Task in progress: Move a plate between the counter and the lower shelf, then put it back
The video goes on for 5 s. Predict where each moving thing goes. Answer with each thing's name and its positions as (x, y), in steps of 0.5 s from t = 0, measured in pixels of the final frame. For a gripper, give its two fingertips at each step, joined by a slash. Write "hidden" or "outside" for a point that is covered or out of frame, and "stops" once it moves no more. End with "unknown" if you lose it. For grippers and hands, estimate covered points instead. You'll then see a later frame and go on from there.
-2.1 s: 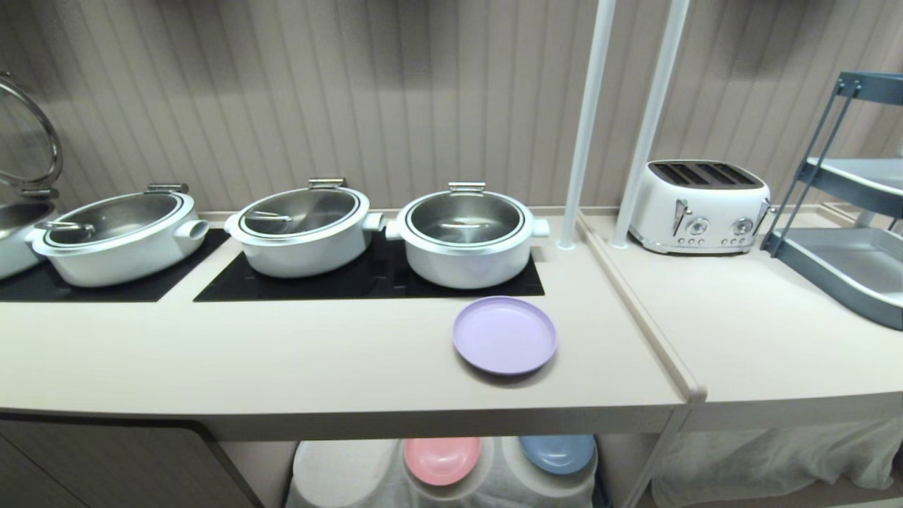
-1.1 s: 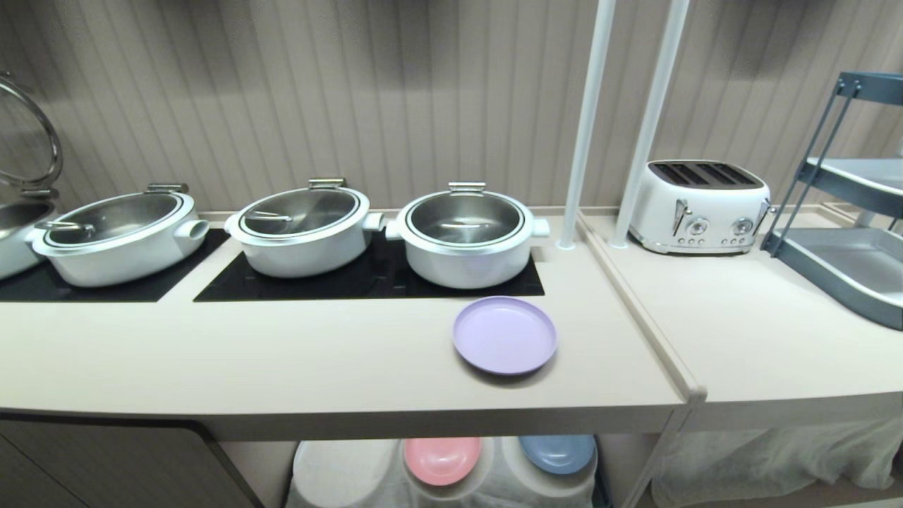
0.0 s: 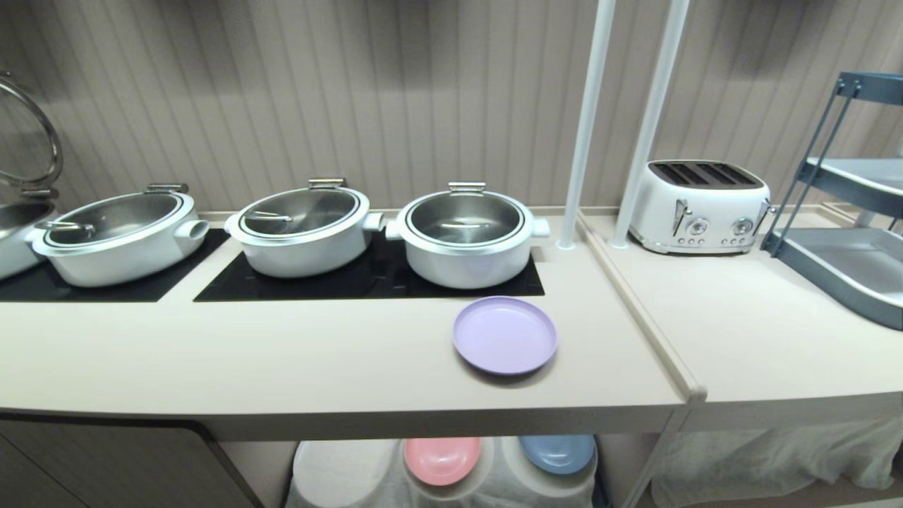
purple plate: (505, 336) (513, 335) (552, 336) (584, 336) stops
robot's right gripper: outside outside outside outside outside outside outside (862, 278)/(865, 279) (736, 256)/(738, 256) (684, 285)/(687, 285) (666, 333)/(669, 334)

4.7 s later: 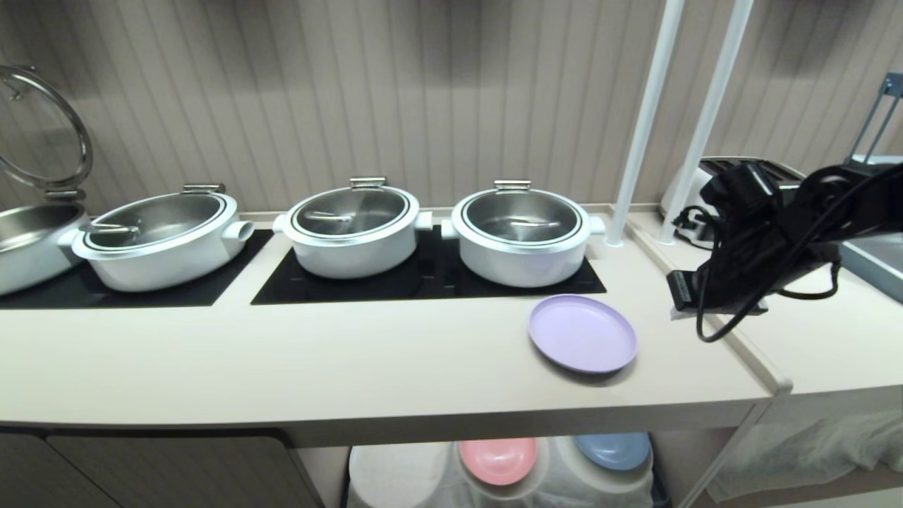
robot's right gripper: (676, 318)/(679, 318) (661, 337)/(663, 337) (649, 334)/(674, 337) (632, 333)/(678, 338) (619, 336)/(671, 343) (612, 341)/(665, 347) (609, 340)/(662, 346) (607, 339)/(661, 346) (610, 340)/(657, 345) (631, 338)/(632, 339) (631, 339)/(633, 339)

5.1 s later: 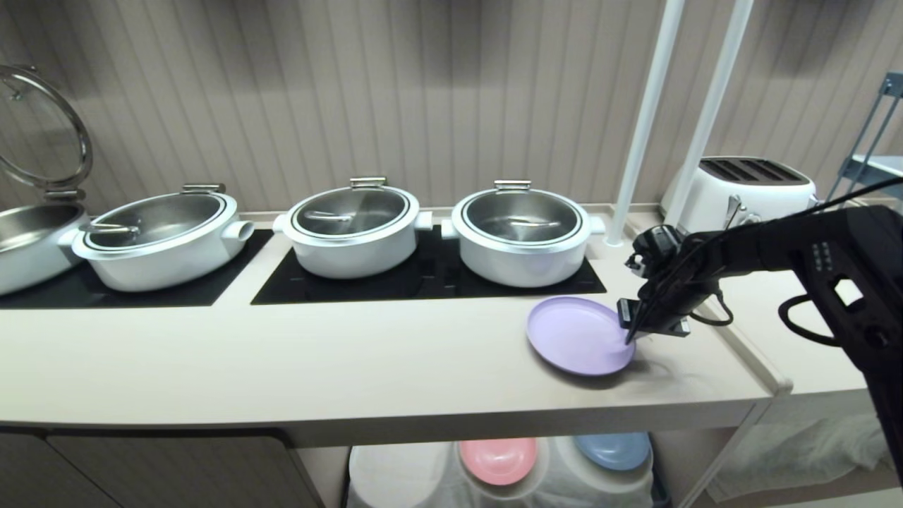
purple plate: (580, 336) (585, 337) (593, 336) (608, 336) (629, 355) (671, 415) (704, 463) (713, 478) (723, 493) stops
robot's right gripper: (632, 339)/(633, 339) (638, 336)/(639, 337) (649, 334)/(651, 335) (668, 334)/(670, 334) (696, 349)/(698, 350) (752, 402)/(755, 403) (803, 476)/(806, 477) outside stops

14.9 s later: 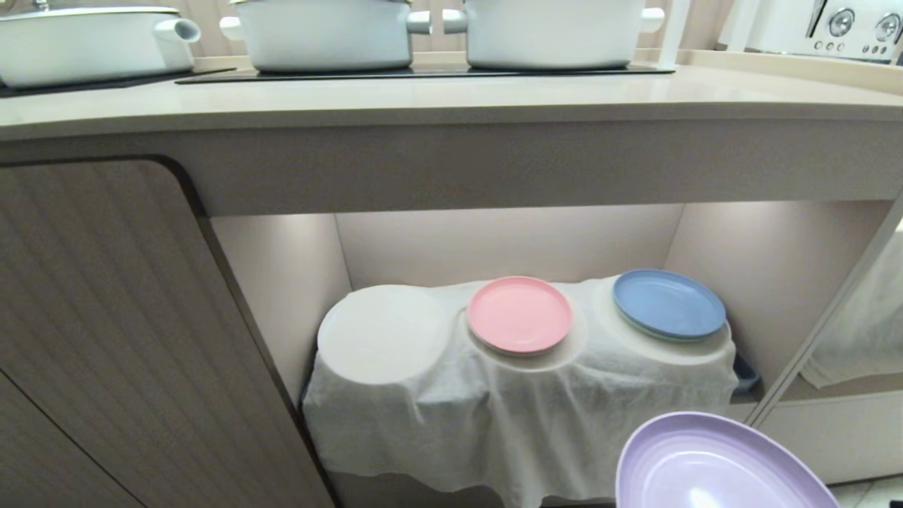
purple plate: (728, 501) (728, 501) (727, 502) (727, 502) (727, 502) (718, 503) (698, 490) (662, 468) (619, 437) (596, 402) (578, 377)
robot's right gripper: outside outside outside outside outside outside outside (746, 480)/(748, 480) (689, 441)/(692, 441) (658, 411)/(660, 411) (644, 391)/(646, 391)

